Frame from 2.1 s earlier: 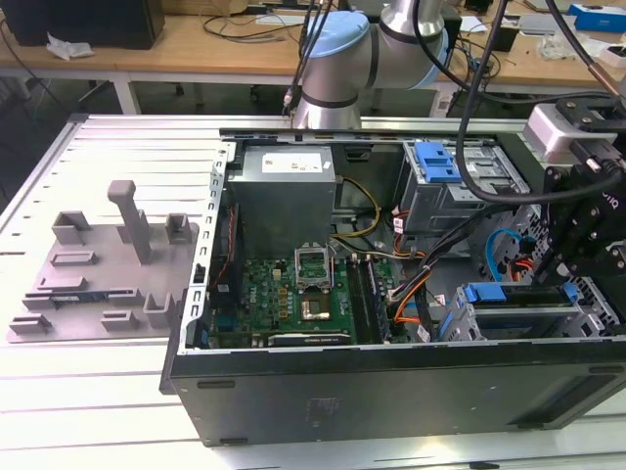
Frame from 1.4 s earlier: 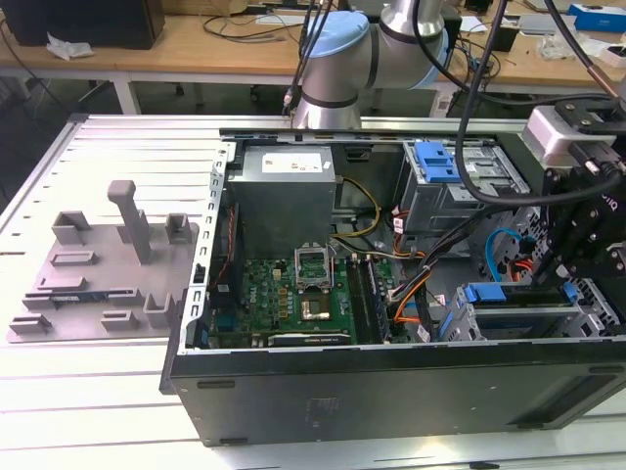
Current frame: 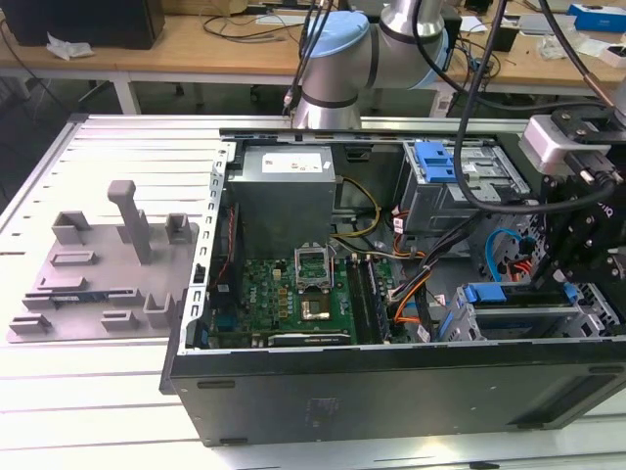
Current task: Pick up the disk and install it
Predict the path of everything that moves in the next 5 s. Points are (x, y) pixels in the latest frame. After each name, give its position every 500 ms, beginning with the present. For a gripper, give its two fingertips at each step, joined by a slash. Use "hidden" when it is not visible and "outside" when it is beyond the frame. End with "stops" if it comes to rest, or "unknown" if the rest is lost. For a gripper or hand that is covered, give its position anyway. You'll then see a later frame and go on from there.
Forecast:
gripper: (547, 272)/(550, 277) (546, 273)/(549, 278) (549, 264)/(556, 275) (556, 253)/(563, 264) (557, 250)/(564, 261) (557, 250)/(564, 261) (557, 250)/(564, 261) (555, 247)/(562, 257) (552, 236)/(558, 246) (557, 232)/(565, 242) (553, 224)/(561, 233)

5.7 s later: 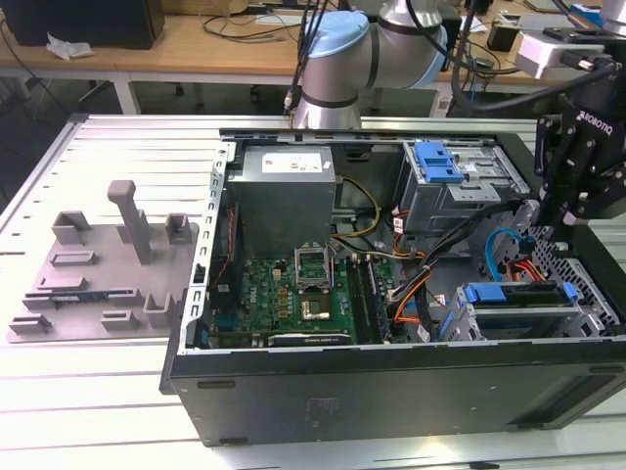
gripper: (549, 218)/(561, 231) (542, 219)/(554, 232) (538, 221)/(550, 234) (535, 225)/(547, 238) (531, 229)/(543, 241) stops

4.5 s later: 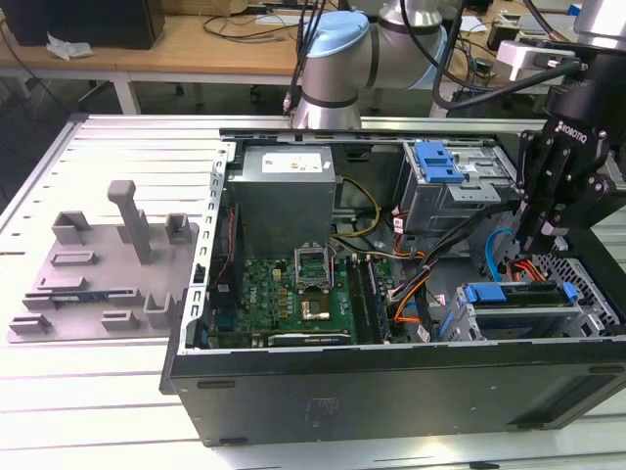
gripper: (529, 232)/(540, 244) (528, 231)/(538, 243) (528, 232)/(538, 243) (529, 234)/(536, 241) (531, 236)/(534, 239) (531, 236)/(534, 239) (532, 240)/(535, 243) (537, 248)/(540, 252) (536, 253)/(538, 257) (531, 254)/(534, 258) (531, 255)/(533, 259)

